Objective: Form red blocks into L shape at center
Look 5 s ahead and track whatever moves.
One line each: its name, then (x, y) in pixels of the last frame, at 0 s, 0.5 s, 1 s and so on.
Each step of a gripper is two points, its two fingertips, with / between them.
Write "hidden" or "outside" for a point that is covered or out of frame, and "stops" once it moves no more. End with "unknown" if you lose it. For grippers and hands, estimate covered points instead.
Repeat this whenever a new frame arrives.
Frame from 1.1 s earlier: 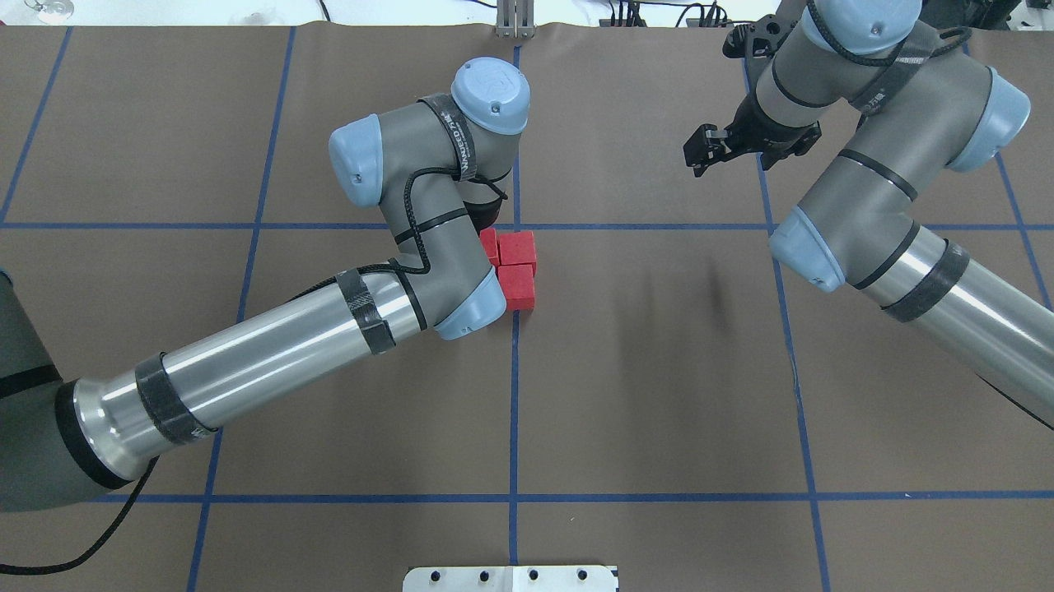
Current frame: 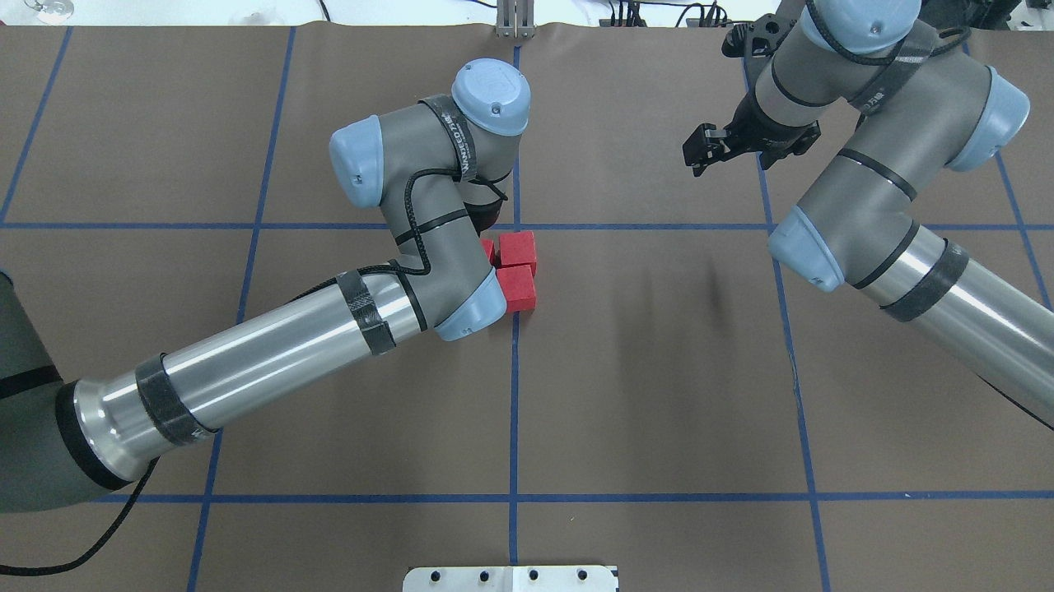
robot's left gripper: (458, 275)/(461, 238) (457, 275)/(461, 238) (459, 277)/(463, 239) (462, 277)/(465, 238) (462, 274)/(465, 244) (464, 273)/(466, 243) (464, 272)/(467, 243) (465, 272)/(468, 243) (467, 273)/(470, 241) (469, 278)/(473, 229) (450, 264)/(457, 213)

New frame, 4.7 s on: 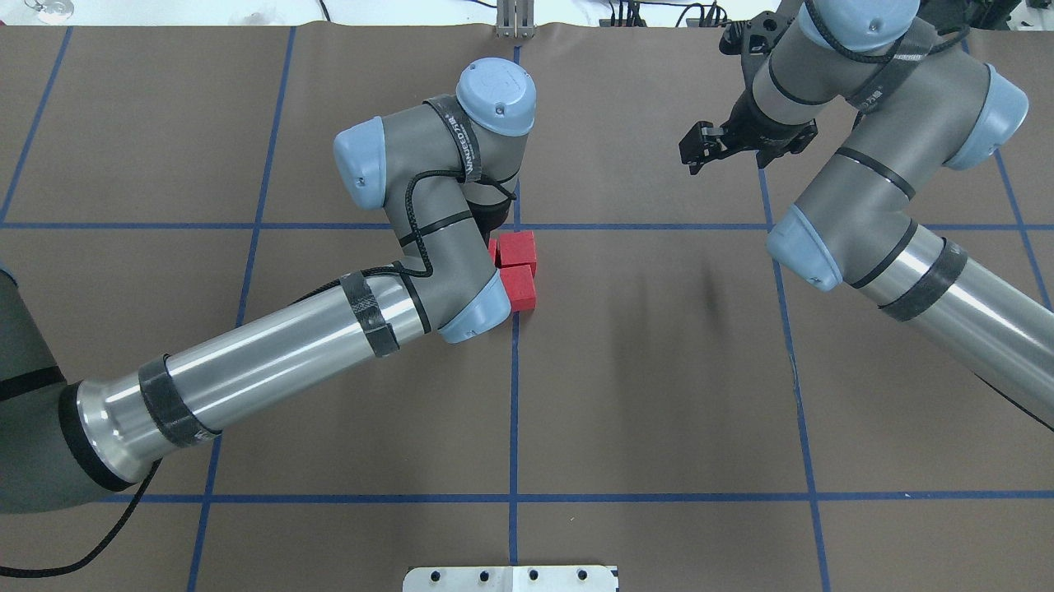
robot's left gripper: (465, 278)/(469, 227) (425, 233)/(440, 182) (328, 169)/(374, 131) (157, 166)/(227, 152) outside/(43, 162) outside outside outside outside outside outside
robot's right gripper: (695, 167)/(757, 161) (697, 160)/(760, 154) (716, 161)/(780, 154) (761, 149)/(826, 144) (845, 112)/(911, 106) (967, 111)/(1035, 104) outside outside outside outside outside

